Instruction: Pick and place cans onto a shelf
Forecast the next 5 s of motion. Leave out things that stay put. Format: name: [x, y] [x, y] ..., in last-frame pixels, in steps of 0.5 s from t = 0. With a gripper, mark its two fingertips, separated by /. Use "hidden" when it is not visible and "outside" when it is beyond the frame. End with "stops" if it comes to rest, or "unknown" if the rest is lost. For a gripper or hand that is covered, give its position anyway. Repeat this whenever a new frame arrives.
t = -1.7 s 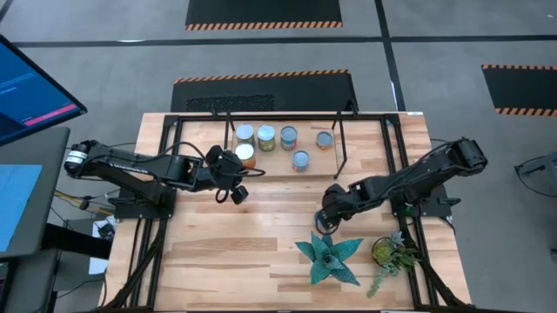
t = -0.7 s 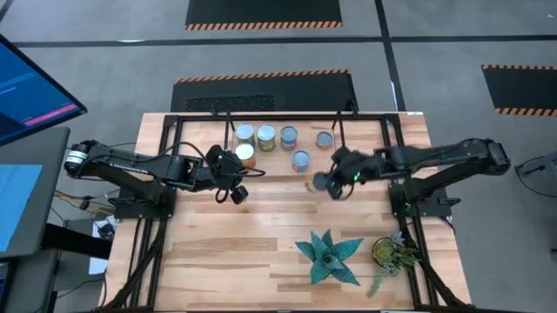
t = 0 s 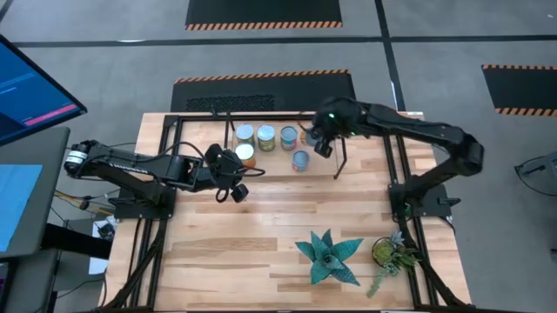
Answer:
small can with orange label: [312, 138] [306, 140] [303, 142] stops
robot's right gripper: [316, 130]/[316, 130] [308, 131]/[308, 131] [307, 132]/[307, 132] [307, 134]/[307, 133] [306, 136]/[307, 133] [305, 139]/[306, 136] [305, 140]/[305, 137] [304, 135]/[306, 129] [302, 154]/[303, 148] [306, 151]/[307, 147] [304, 147]/[305, 144]

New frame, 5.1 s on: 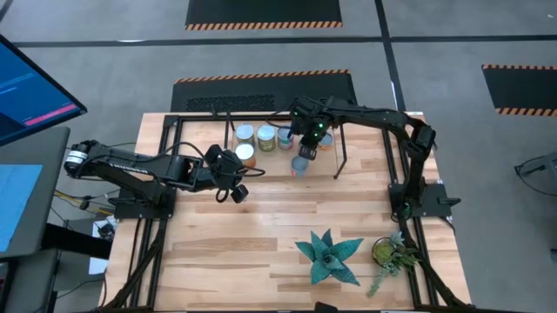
robot's right gripper: [304, 148]/[305, 145] [304, 147]/[305, 144] [304, 149]/[305, 146] [303, 144]/[304, 141] [303, 141]/[304, 138] [303, 141]/[304, 138] [305, 143]/[306, 140] [304, 139]/[305, 136] [299, 149]/[300, 146] [286, 177]/[286, 173] [289, 170]/[289, 166]

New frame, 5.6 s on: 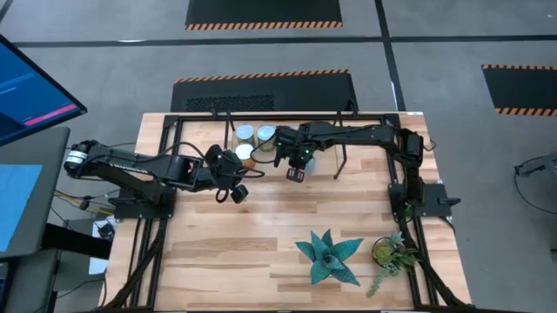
robot's left gripper: [246, 168]/[248, 170] [246, 168]/[248, 170] [246, 168]/[248, 170] [246, 168]/[248, 170] [246, 168]/[248, 170] [246, 168]/[248, 170] [246, 168]/[248, 170] [247, 173]/[249, 176] [237, 165]/[238, 168] [213, 151]/[214, 154] [202, 150]/[203, 153]
robot's right gripper: [294, 165]/[295, 162] [298, 170]/[299, 167] [306, 191]/[307, 187] [307, 182]/[307, 178] [307, 176]/[308, 172] [308, 178]/[309, 174] [334, 186]/[334, 182] [346, 182]/[347, 178] [369, 179]/[368, 175] [371, 184]/[369, 180] [387, 176]/[384, 172]

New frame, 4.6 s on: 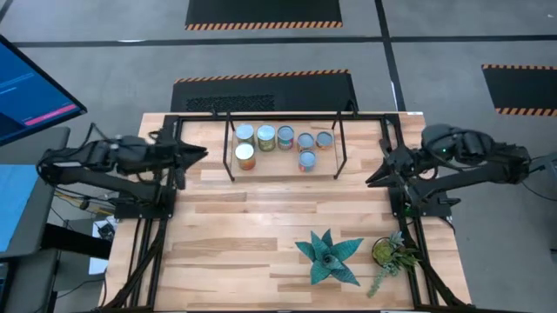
robot's left gripper: [208, 150]/[209, 153] [202, 149]/[203, 152] [202, 147]/[202, 150] [202, 144]/[202, 147] [212, 149]/[213, 152] [227, 157]/[228, 160] stops
robot's right gripper: [370, 187]/[368, 182] [393, 172]/[389, 167] [386, 148]/[384, 143] [341, 103]/[344, 100] [307, 111]/[307, 111] [303, 135]/[304, 134] [302, 142]/[302, 142] [304, 143]/[304, 143] [303, 141]/[303, 140] [304, 138]/[304, 137] [314, 151]/[314, 151]

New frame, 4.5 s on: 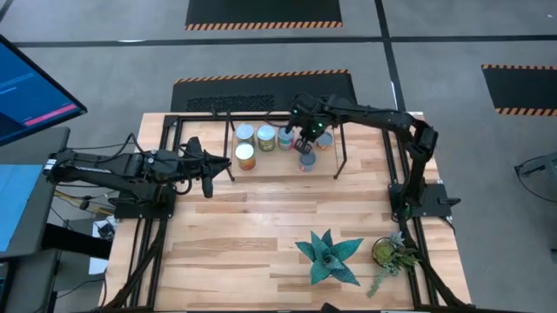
robot's left gripper: [230, 160]/[232, 162] [230, 160]/[232, 162] [230, 160]/[232, 162] [230, 160]/[231, 163] [230, 160]/[231, 163] [230, 160]/[231, 163] [230, 160]/[231, 163] [228, 161]/[229, 164] [215, 165]/[216, 168] [214, 175]/[214, 177] [214, 177]/[215, 179]
robot's right gripper: [304, 138]/[304, 137] [314, 151]/[314, 151] [318, 160]/[318, 159] [330, 149]/[331, 148] [357, 151]/[357, 150] [357, 166]/[357, 164] [374, 163]/[373, 161] [368, 169]/[368, 167] [358, 184]/[358, 183] [352, 186]/[352, 185] [349, 187]/[349, 186]

